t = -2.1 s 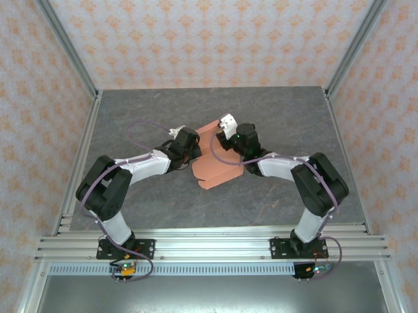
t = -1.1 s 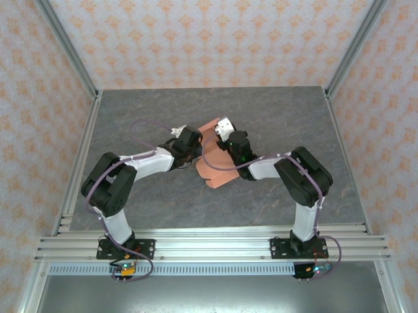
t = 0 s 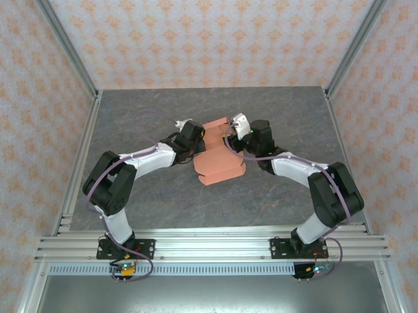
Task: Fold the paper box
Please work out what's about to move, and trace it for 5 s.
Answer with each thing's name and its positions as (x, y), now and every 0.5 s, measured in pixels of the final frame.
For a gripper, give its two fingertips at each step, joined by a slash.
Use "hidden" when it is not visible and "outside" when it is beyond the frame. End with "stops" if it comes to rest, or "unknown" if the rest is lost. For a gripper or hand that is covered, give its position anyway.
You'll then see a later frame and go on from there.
robot's right gripper: (225, 135)/(234, 129) (230, 127)/(232, 127) (224, 129)/(234, 125) (236, 124)/(250, 118) (225, 129)/(233, 124) (228, 120)/(230, 120) (226, 131)/(234, 129) (228, 125)/(243, 126) (233, 120)/(237, 128) (233, 132)/(236, 137) (232, 129)/(237, 134)

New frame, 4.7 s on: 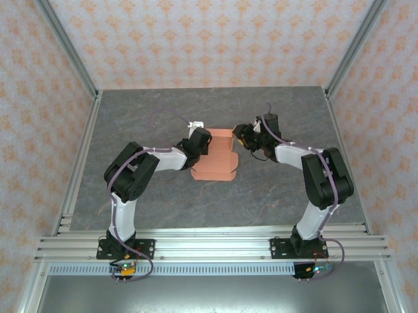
salmon-pink paper box: (215, 155) (216, 154) (219, 146) (222, 138) (224, 136) (225, 131) (231, 123) (231, 129) (230, 139) (228, 149) (226, 147)
robot's left gripper: (197, 140)/(198, 140) (198, 140)/(199, 140) (196, 141)/(197, 141) (196, 138)/(197, 138) (206, 147)/(206, 146) (208, 144)/(209, 143) (203, 151)/(214, 134) (186, 125)/(205, 118) (188, 134)/(206, 135) (203, 143)/(215, 146) (206, 143)/(211, 144)
robot's right gripper: (233, 132)/(237, 137) (232, 135)/(237, 140) (237, 129)/(247, 136) (245, 121)/(264, 127) (247, 125)/(262, 137) (237, 138)/(245, 143) (247, 133)/(247, 133) (256, 133)/(256, 133) (252, 142)/(252, 142) (251, 145)/(251, 145) (249, 145)/(251, 141)

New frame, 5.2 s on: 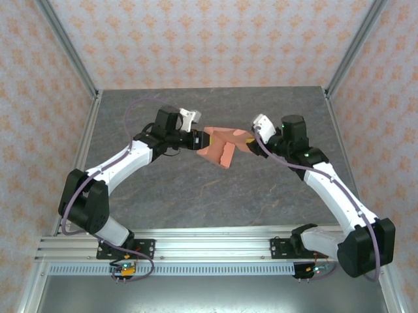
salmon-pink paper box: (225, 145) (232, 140) (232, 140) (233, 138) (234, 137) (235, 136) (237, 137) (237, 138) (236, 139) (233, 139) (229, 136)
robot's left gripper: (206, 139)/(211, 140) (209, 144)/(214, 142) (207, 147)/(216, 144) (208, 148)/(214, 146) (210, 149)/(216, 147) (211, 150)/(217, 148) (213, 149)/(218, 146) (210, 148)/(221, 144) (209, 152)/(220, 148) (208, 154)/(219, 150) (205, 157)/(219, 152)
robot's right gripper: (248, 140)/(256, 131) (265, 134)/(279, 134) (249, 158)/(259, 159) (243, 152)/(252, 155) (240, 151)/(245, 152) (243, 151)/(248, 151) (252, 150)/(255, 149) (246, 150)/(255, 150) (246, 148)/(256, 148) (250, 155)/(253, 155) (242, 149)/(243, 149)

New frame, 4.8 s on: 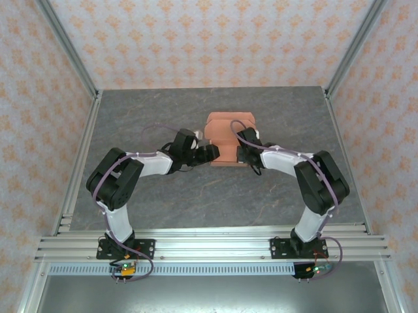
robot's right gripper: (246, 154)/(247, 154) (237, 148)/(238, 148) (233, 146)/(242, 147) (233, 147)/(240, 147) (233, 140)/(242, 141) (232, 152)/(240, 152) (229, 151)/(236, 150) (232, 150)/(237, 149) (236, 144)/(246, 144) (239, 159)/(248, 158) (237, 154)/(245, 153)

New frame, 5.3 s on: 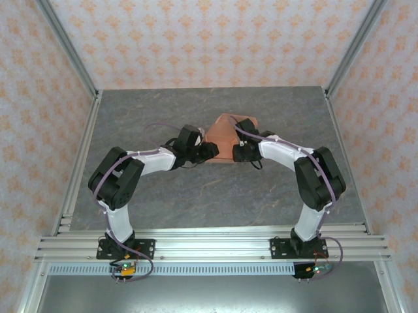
salmon-pink paper box: (229, 138) (232, 140) (232, 138) (233, 141) (233, 143) (232, 145) (231, 147) (229, 149) (229, 152) stops
robot's left gripper: (212, 155)/(218, 152) (215, 156)/(221, 154) (216, 156)/(222, 154) (215, 159)/(225, 155) (206, 156)/(220, 152) (201, 140)/(214, 140) (206, 137)/(211, 137) (212, 138)/(215, 137) (212, 151)/(215, 151) (210, 156)/(213, 156) (209, 155)/(217, 154)
robot's right gripper: (237, 156)/(246, 156) (238, 156)/(247, 155) (239, 157)/(244, 156) (245, 156)/(251, 156) (248, 144)/(262, 145) (248, 136)/(263, 134) (247, 131)/(255, 130) (244, 144)/(248, 144) (245, 150)/(249, 151) (245, 156)/(250, 157) (243, 146)/(256, 150)

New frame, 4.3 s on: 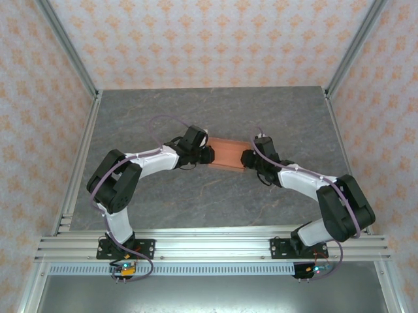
salmon-pink paper box: (229, 154) (229, 154) (229, 154) (229, 154) (229, 155) (230, 156) (231, 158) (230, 159) (229, 160) (230, 164) (231, 165)
robot's left gripper: (209, 156)/(212, 156) (210, 156)/(214, 156) (205, 150)/(217, 149) (190, 134)/(204, 124) (211, 140)/(217, 134) (214, 141)/(219, 135) (215, 144)/(219, 141) (213, 154)/(216, 152) (211, 154)/(215, 152) (207, 150)/(216, 148) (211, 160)/(217, 159)
robot's right gripper: (245, 155)/(249, 156) (242, 153)/(253, 156) (255, 138)/(269, 146) (253, 121)/(262, 139) (243, 133)/(250, 149) (243, 139)/(248, 152) (244, 144)/(250, 156) (249, 152)/(258, 165) (248, 157)/(256, 165) (248, 159)/(257, 166) (248, 157)/(257, 163)

